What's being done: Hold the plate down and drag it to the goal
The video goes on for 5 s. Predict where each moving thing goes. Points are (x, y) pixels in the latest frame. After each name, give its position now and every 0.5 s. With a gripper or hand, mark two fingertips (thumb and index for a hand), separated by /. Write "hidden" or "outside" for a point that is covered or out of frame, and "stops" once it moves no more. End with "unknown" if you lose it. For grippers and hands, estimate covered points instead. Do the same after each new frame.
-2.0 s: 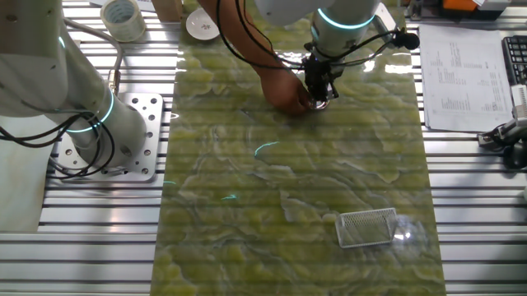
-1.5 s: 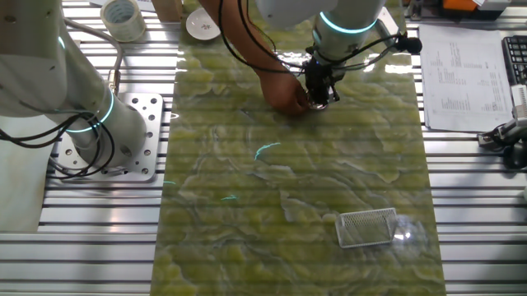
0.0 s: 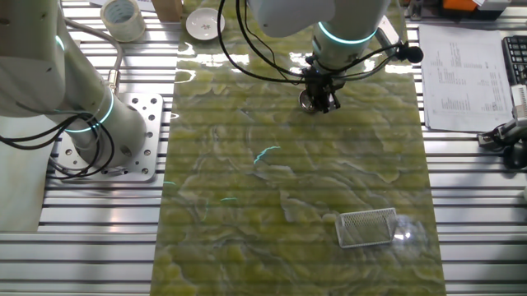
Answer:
human hand: outside outside outside outside outside (292, 84)/(287, 101) (299, 96)/(300, 109) (302, 107)/(305, 118) stops
gripper: (313, 109)/(313, 109) (313, 112)/(313, 112) (313, 112)/(313, 112) (313, 114)/(313, 114) (314, 112)/(314, 112) (314, 104)/(314, 104) (315, 102)/(315, 102) (315, 101)/(315, 101) (315, 98)/(315, 98) (312, 99)/(312, 99) (308, 94)/(311, 100)

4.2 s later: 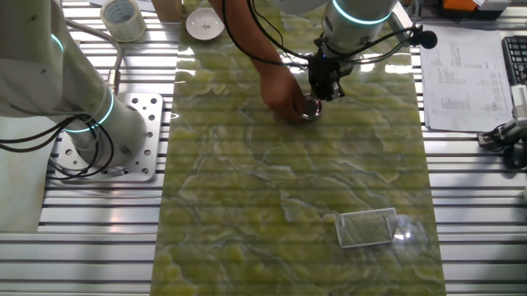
human hand: (304, 105)/(301, 120) (305, 109)/(300, 120) (302, 106)/(305, 115) (302, 105)/(303, 113) (296, 99)/(293, 109) (287, 90)/(283, 103) outside outside outside outside outside
gripper: (314, 98)/(314, 98) (310, 97)/(310, 98) (307, 92)/(311, 102) (308, 94)/(310, 98) (309, 96)/(309, 97) (308, 95)/(309, 96) (308, 97)/(309, 98) (308, 98)/(308, 99) (308, 101)/(309, 102) (308, 104)/(309, 105) (308, 108)/(308, 109)

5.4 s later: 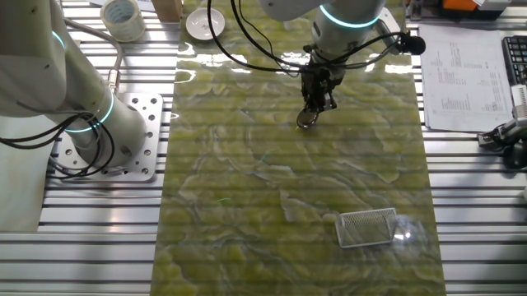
small shiny metal plate: (308, 118) (309, 119) (310, 121) (311, 125) (312, 129) (313, 130) (314, 131) (316, 130) (317, 129) (316, 128) (314, 126)
gripper: (308, 111)/(309, 112) (309, 113)/(310, 114) (310, 115)/(311, 116) (311, 117)/(312, 119) (313, 122)/(313, 123) (313, 124)/(313, 125) (314, 124)/(314, 126) (316, 123)/(317, 124) (318, 122)/(318, 123) (317, 118)/(321, 125) (319, 110)/(324, 123)

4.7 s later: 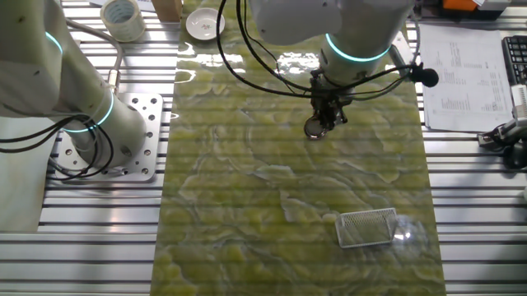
human hand: outside outside outside outside (296, 90)/(289, 105) (306, 117)/(300, 128) (306, 117)/(301, 127) (306, 117)/(300, 127) (306, 117)/(300, 127) (306, 118)/(300, 127) (303, 112)/(300, 128)
gripper: (318, 116)/(321, 123) (318, 111)/(324, 125) (315, 124)/(320, 135) (316, 129)/(319, 136) (315, 129)/(318, 136) (316, 129)/(319, 136) (317, 131)/(320, 138) (317, 130)/(319, 137) (318, 132)/(318, 133) stops

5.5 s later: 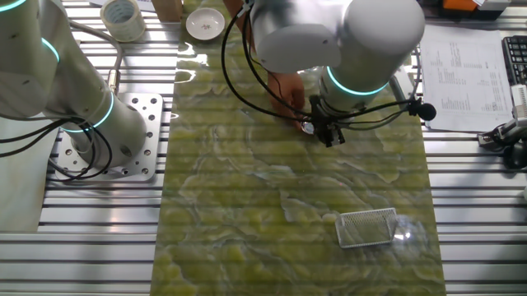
small shiny metal plate: (310, 126) (312, 127) (315, 130) (316, 133) (316, 134) stops
gripper: (318, 135)/(318, 136) (321, 138)/(321, 139) (321, 142)/(322, 143) (323, 143)/(324, 144) (322, 144)/(322, 145) stops

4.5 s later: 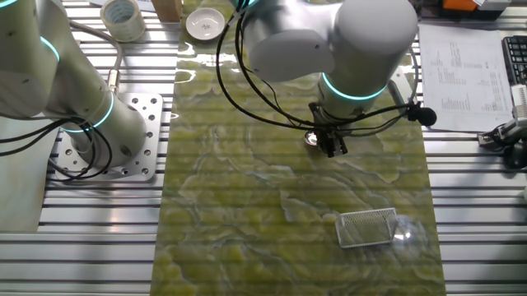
small shiny metal plate: (315, 137) (315, 137) (318, 143) (321, 148) (324, 152) (324, 154) (324, 154) (328, 158) (332, 163) (334, 165) (336, 167)
gripper: (321, 146)/(322, 147) (322, 147)/(322, 147) (325, 151)/(326, 152) (328, 157)/(328, 158) (331, 162)/(331, 163) (331, 163)/(331, 164) (331, 163)/(331, 163) (334, 165)/(334, 166) (340, 174)/(340, 175) (344, 177)/(344, 177) (344, 176)/(344, 177)

